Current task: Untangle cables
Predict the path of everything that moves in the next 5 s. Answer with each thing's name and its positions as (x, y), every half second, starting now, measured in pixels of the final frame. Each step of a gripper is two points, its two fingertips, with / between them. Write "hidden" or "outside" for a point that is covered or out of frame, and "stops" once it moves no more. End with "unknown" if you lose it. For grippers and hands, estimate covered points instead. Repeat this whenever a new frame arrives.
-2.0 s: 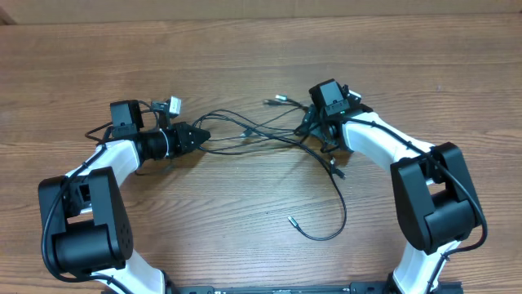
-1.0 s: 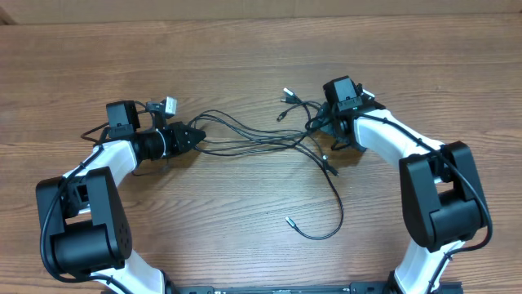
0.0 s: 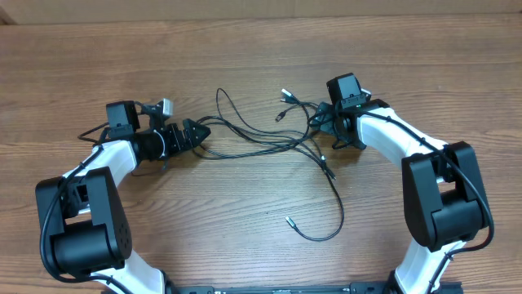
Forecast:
robot's left gripper: (188, 143)/(209, 131) (181, 140)/(214, 133) (185, 136)/(219, 133) (184, 136)/(219, 133) (184, 137)/(219, 134) (184, 137)/(219, 134) (184, 136)/(219, 133) (176, 138)/(212, 133) stops
robot's right gripper: (320, 122)/(352, 136) (320, 122)/(352, 136) (316, 129)/(348, 141) (316, 148)/(351, 161) (321, 186)/(350, 193) (328, 178)/(332, 179) (310, 152)/(328, 155) (287, 93)/(288, 93) (257, 117)/(258, 117) (250, 140)/(254, 141) (241, 159)/(246, 159)

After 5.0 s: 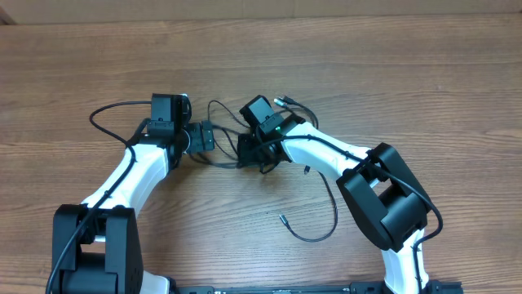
tangled black cables: (263, 148) (260, 156) (260, 162) stops
robot's left gripper: (173, 138)/(208, 133) (173, 138)/(208, 133) (173, 138)/(208, 133) (180, 135)/(215, 133) (178, 124)/(210, 126) (179, 128)/(215, 129) (179, 128)/(215, 129) (179, 128)/(215, 129) (179, 128)/(215, 129) (179, 128)/(215, 128) (177, 134)/(214, 134)
robot's right gripper: (241, 159)/(246, 159) (236, 172)/(242, 172) (234, 152)/(238, 152) (245, 111)/(249, 112) (245, 125)/(251, 126) (236, 143)/(239, 144) (246, 130)/(253, 131) (297, 116)/(310, 121) (291, 144)/(301, 147) (294, 141)/(316, 147) (344, 120)/(376, 133)

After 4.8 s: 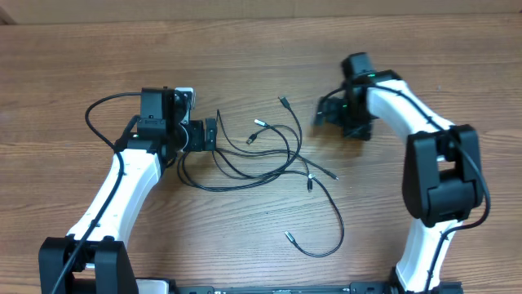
robot's left gripper: (179, 130)/(215, 130) (175, 162)/(212, 155) (176, 176)/(212, 166) (185, 181)/(220, 170) (186, 183)/(220, 172) (186, 181)/(220, 170) (186, 181)/(220, 169) (186, 179)/(220, 167) (188, 165)/(220, 152) (199, 179)/(203, 177) (185, 171)/(189, 169)
robot's right gripper: (319, 123)/(352, 133) (360, 113)/(391, 129) stops

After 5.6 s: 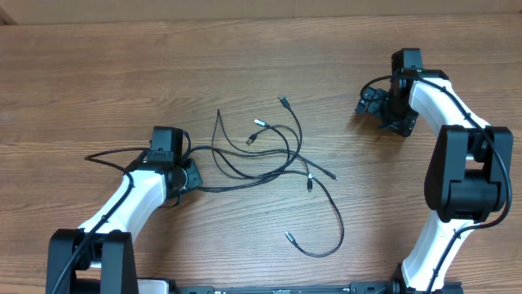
robot's left gripper: (185, 182)/(188, 180) (209, 183)/(210, 183) (213, 187)/(224, 185) (202, 154)/(223, 152) (214, 150)/(226, 149) (223, 153)/(224, 153) (214, 166)/(214, 166) (191, 203)/(197, 201) (176, 208)/(206, 199) (170, 185)/(201, 174) (171, 167)/(196, 157)

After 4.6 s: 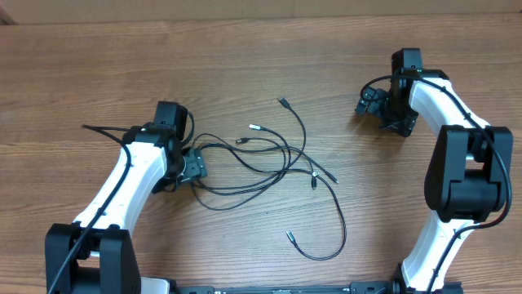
robot's left gripper: (165, 182)/(195, 171) (171, 166)/(195, 155) (162, 159)/(185, 143) (173, 144)/(179, 140) (188, 155)/(197, 151) (194, 157)/(208, 153) (189, 161)/(205, 157) (187, 171)/(205, 167) stops

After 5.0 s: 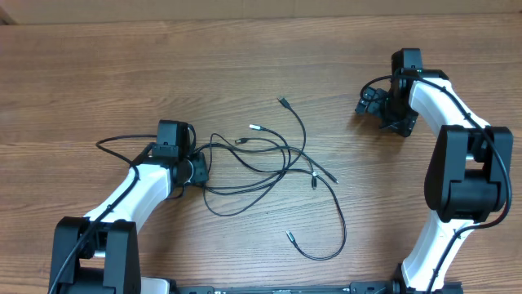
robot's left gripper: (187, 172)/(204, 168) (187, 172)/(202, 169) (192, 161)/(200, 159) (194, 168)/(201, 168) (202, 164)/(210, 165) (200, 163)/(215, 163) (200, 163)/(215, 163) (200, 163)/(215, 163) (204, 162)/(209, 163) stops

